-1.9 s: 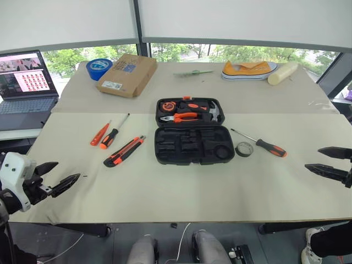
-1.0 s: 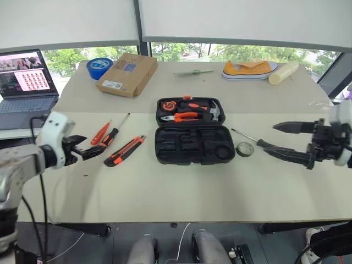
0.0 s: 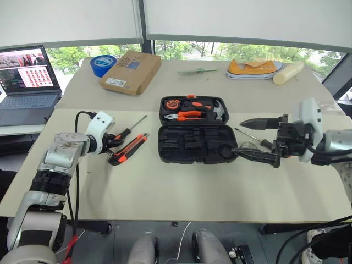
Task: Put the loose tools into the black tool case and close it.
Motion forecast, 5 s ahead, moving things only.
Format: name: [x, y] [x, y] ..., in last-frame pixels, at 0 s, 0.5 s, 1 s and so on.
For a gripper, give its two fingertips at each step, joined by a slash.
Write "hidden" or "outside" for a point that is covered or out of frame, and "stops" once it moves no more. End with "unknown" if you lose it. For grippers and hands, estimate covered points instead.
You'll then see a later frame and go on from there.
black tool case: [196, 130] [200, 130] [199, 130] [202, 130] [202, 130] [202, 130] [203, 131] [203, 131] [202, 131] [201, 131] [199, 131]
black and orange screwdriver: [125, 133] [161, 113] [187, 132] [196, 130] [190, 130] [190, 131] [191, 131] [192, 132] [191, 132] [189, 132] [188, 133]
black and orange screwdriver: [269, 146] [274, 148] [272, 147] [276, 148] [276, 148] [276, 148] [277, 148] [277, 149] [275, 148] [274, 147] [271, 146]
orange voltage tester pen: [103, 131] [108, 130] hidden [109, 129] [109, 129] [109, 129] [110, 129] [111, 129] [109, 130] [108, 130] hidden
orange and black utility knife: [128, 150] [132, 148] [131, 148] [134, 147] [134, 147] [134, 147] [136, 147] [136, 148] [135, 148] [133, 148] [130, 150]
black tape roll: [249, 149] [252, 150] [251, 150] [255, 151] [255, 151] [255, 151] [255, 151] [255, 152] [254, 151] [252, 150] [250, 150]
left gripper: [118, 137]/[123, 141] [150, 114]/[154, 121] [176, 130]/[178, 135] [185, 128]/[187, 133] [181, 128]/[183, 135] [184, 122]/[185, 126] [186, 128]/[186, 130] [186, 130]/[187, 132] [186, 127]/[186, 133] [160, 137]/[159, 159] [163, 149]/[161, 178]
right gripper: [239, 124]/[231, 150] [246, 130]/[237, 155] [252, 132]/[242, 154] [257, 136]/[245, 157] [258, 135]/[244, 155] [256, 139]/[242, 159] [258, 138]/[243, 158] [259, 139]/[244, 159] [266, 141]/[249, 158] [299, 147]/[279, 161] [295, 143]/[278, 158]

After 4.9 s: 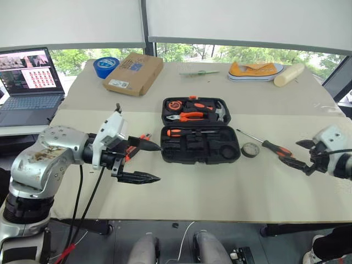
black and orange screwdriver: [271, 146] [271, 146] [269, 147] [253, 128] [237, 127] [222, 132] [210, 135] [210, 136] [209, 136] [209, 135] [213, 137]
left gripper: [163, 149]/[161, 179] [163, 148]/[163, 177] [163, 148]/[163, 178] [163, 150]/[162, 177] [160, 148]/[160, 175] [157, 145]/[158, 173] [155, 143]/[157, 170] [155, 140]/[158, 167] [155, 138]/[158, 164] [129, 147]/[138, 168] [75, 170]/[94, 183]
right gripper: [295, 142]/[278, 157] [291, 146]/[277, 159] [285, 152]/[277, 159] [269, 130]/[264, 140] [251, 127]/[248, 136] [234, 130]/[231, 136] [218, 131]/[216, 136] [208, 129]/[207, 134] [204, 132]/[203, 135] [210, 129]/[208, 137] [218, 125]/[214, 146]

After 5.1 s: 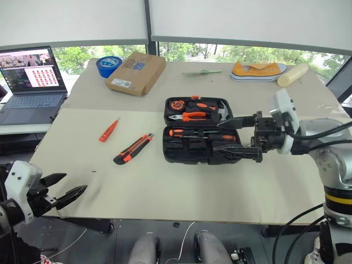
orange voltage tester pen: [109, 131] [109, 130] [108, 129] [111, 128] [174, 133] [187, 140] stops
left gripper: [67, 174]/[87, 186] [82, 135]/[101, 146] [99, 125]/[114, 137] [107, 128]/[112, 132] [165, 131]/[167, 136] [179, 136]/[181, 143] [181, 137]/[181, 144] [182, 131]/[183, 145] [182, 132]/[182, 139] [185, 137]/[184, 139] [189, 134]/[188, 137]
right gripper: [217, 125]/[213, 149] [219, 136]/[213, 160] [221, 138]/[212, 163] [226, 136]/[216, 160] [238, 142]/[227, 165] [241, 145]/[229, 167] stops

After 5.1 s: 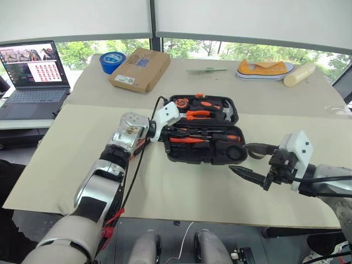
black and orange screwdriver: [220, 137] [219, 137] [219, 138] [213, 137] [216, 137] [218, 138] stops
orange and black utility knife: [137, 147] [136, 147] [136, 148] [130, 150] [134, 149] [136, 147] [136, 145] [174, 145] [194, 152] stops
left gripper: [189, 133]/[189, 136] [188, 135]/[187, 138] [188, 137]/[187, 140] [166, 116]/[170, 129] [104, 142]/[116, 159] [115, 144]/[126, 158] [129, 145]/[136, 155] [163, 144]/[167, 154] [181, 147]/[184, 158] [184, 144]/[190, 163] [190, 145]/[189, 148]
right gripper: [243, 146]/[229, 166] [243, 146]/[229, 166] [243, 146]/[229, 166] [243, 140]/[228, 160] [232, 139]/[224, 163] [225, 142]/[219, 166] [222, 145]/[216, 170] [227, 148]/[219, 171] [232, 148]/[222, 170] [234, 148]/[223, 169] [235, 147]/[224, 169]

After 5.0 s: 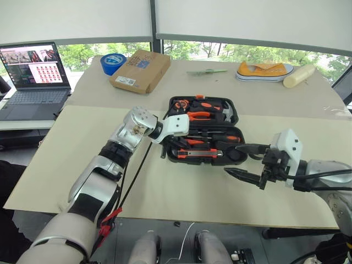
black tape roll: [257, 152] [257, 152] [257, 152] [257, 153] [254, 151] [251, 150] [255, 152] [241, 143] [236, 150] [233, 152] [232, 152]
left gripper: [190, 145]/[189, 148] [193, 146]/[192, 148] [197, 146]/[196, 148] [191, 147]/[190, 153] [173, 134]/[172, 153] [168, 142]/[168, 168] [166, 142]/[167, 168] [167, 143]/[169, 168] [168, 143]/[169, 168] [161, 138]/[164, 162] [161, 140]/[162, 147]
right gripper: [235, 147]/[224, 169] [236, 148]/[225, 169] [238, 151]/[226, 170] [245, 151]/[232, 170] [277, 154]/[259, 169] [267, 145]/[252, 160] [251, 151]/[243, 159] [238, 144]/[232, 148] [232, 145]/[226, 160] [239, 139]/[228, 156] [241, 133]/[238, 138]

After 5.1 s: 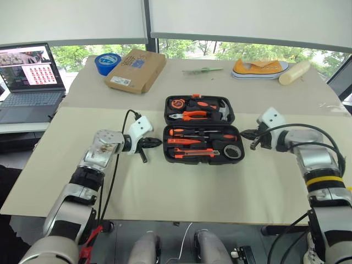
black tool case: [202, 131] [202, 136] [195, 157] [193, 158] [195, 158] [194, 155] [194, 155] [195, 160] [195, 164] stops
black and orange screwdriver: [190, 132] [188, 139] [181, 159] [179, 161] [181, 159] [180, 156] [180, 157] [181, 162] [181, 166] stops
black and orange screwdriver: [216, 137] [217, 144] [211, 165] [209, 167] [211, 167] [210, 165] [210, 166] [211, 170] [211, 173] [211, 174] [214, 174]
orange voltage tester pen: [185, 141] [185, 150] [176, 171] [174, 173] [175, 171] [174, 167] [174, 168] [175, 174] [175, 179] stops
orange and black utility knife: [192, 153] [193, 162] [185, 186] [182, 188] [183, 186] [181, 182] [181, 184] [183, 190] [184, 194] stops
black tape roll: [232, 152] [234, 159] [229, 184] [227, 186] [228, 187] [225, 185] [226, 186] [228, 190] [230, 193] [230, 193] [233, 194]
left gripper: [162, 141]/[162, 144] [162, 148]/[162, 151] [151, 169]/[151, 172] [142, 161]/[144, 167] [158, 133]/[160, 135] [162, 132]/[163, 134] [154, 138]/[157, 142] [141, 156]/[148, 163] [131, 163]/[143, 171] [141, 133]/[154, 134] [161, 135]/[163, 137]
right gripper: [241, 133]/[240, 135] [240, 137]/[240, 140] [239, 168]/[239, 172] [250, 155]/[246, 159] [235, 126]/[227, 131] [228, 130]/[226, 133] [238, 131]/[234, 138] [254, 141]/[243, 155] [264, 144]/[248, 161] [251, 128]/[233, 134] [241, 136]/[224, 140]

